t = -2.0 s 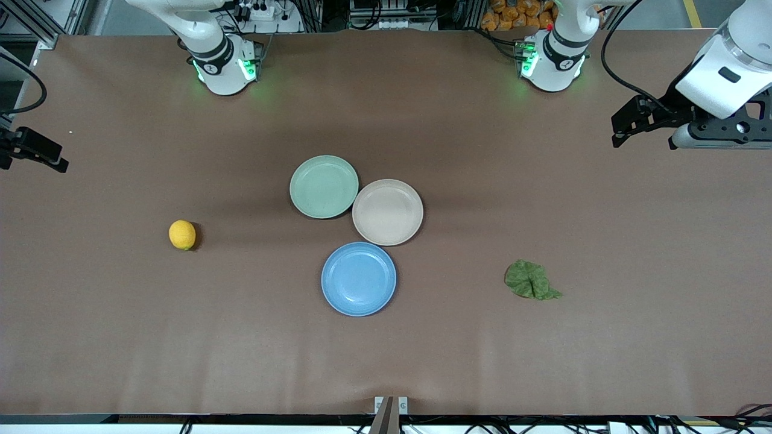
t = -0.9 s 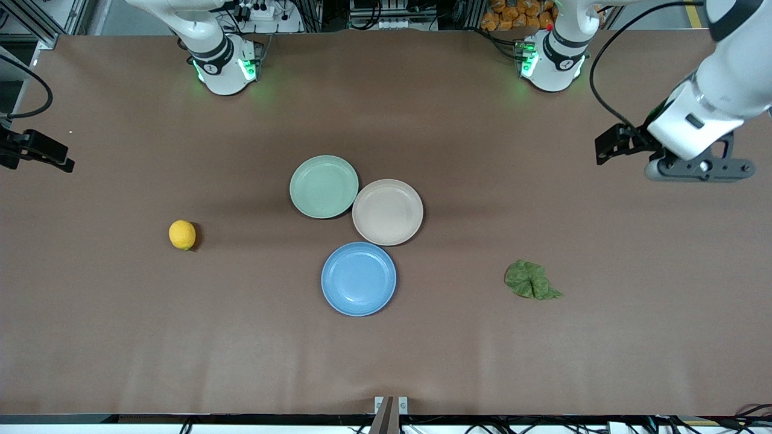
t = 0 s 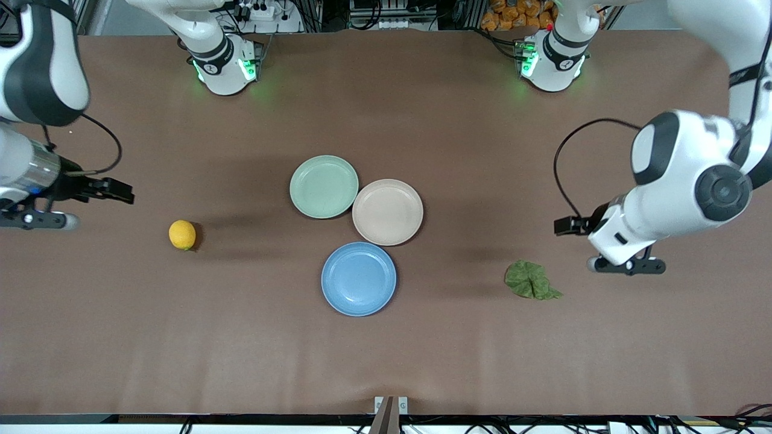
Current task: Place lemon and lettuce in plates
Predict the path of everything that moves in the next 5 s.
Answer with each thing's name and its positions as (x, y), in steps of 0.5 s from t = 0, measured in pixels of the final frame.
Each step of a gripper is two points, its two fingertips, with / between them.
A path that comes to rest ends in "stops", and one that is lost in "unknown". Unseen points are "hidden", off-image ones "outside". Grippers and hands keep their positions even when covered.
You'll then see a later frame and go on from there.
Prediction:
yellow lemon: (182, 235) (182, 235) (182, 235) (182, 235) (182, 235) (183, 236) (193, 240) (211, 247) (229, 254) (269, 268) (310, 277)
robot's left gripper: (559, 231)/(598, 232) (545, 250)/(580, 251) (546, 267)/(581, 267) (542, 283)/(575, 276) (528, 288)/(556, 270) (527, 296)/(551, 275) (523, 299)/(547, 278) (521, 300)/(543, 279) (522, 299)/(541, 282) (531, 292)/(534, 290) (531, 295)/(532, 294)
robot's right gripper: (89, 198)/(130, 199) (125, 211)/(162, 212) (150, 223)/(184, 222) (160, 232)/(192, 231) (166, 237)/(197, 236) (173, 234)/(200, 234) (176, 233)/(197, 233) (176, 239)/(197, 239) (216, 249)/(238, 251) (269, 260)/(290, 264) (306, 276)/(328, 278)

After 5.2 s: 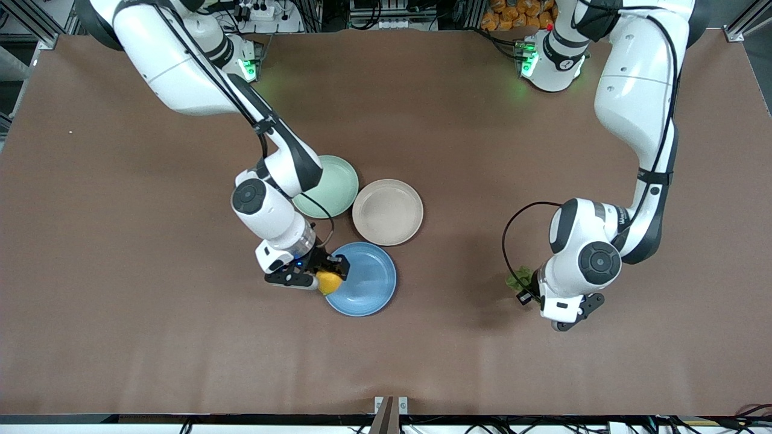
yellow lemon: (329, 280) (343, 277) (348, 275) (353, 272) (357, 269) stops
green lettuce leaf: (526, 282) (524, 257) (477, 237) (431, 217) (395, 204) stops
robot's left gripper: (528, 290)/(529, 289) (529, 265)/(531, 265) (499, 243)/(500, 242) (439, 219)/(440, 218) (394, 207)/(396, 206) (380, 215)/(405, 207) (441, 253)/(473, 241) (498, 268)/(531, 254) (541, 240)/(578, 231) (559, 195)/(596, 188) (599, 192)/(642, 186)
robot's right gripper: (325, 276)/(345, 277) (339, 273)/(359, 274) (350, 266)/(370, 266) (344, 269)/(373, 269) (329, 268)/(359, 271) (251, 244)/(286, 246) (174, 245)/(212, 244) (126, 237)/(165, 234) (89, 217)/(132, 214) (56, 193)/(103, 190) (24, 177)/(77, 175)

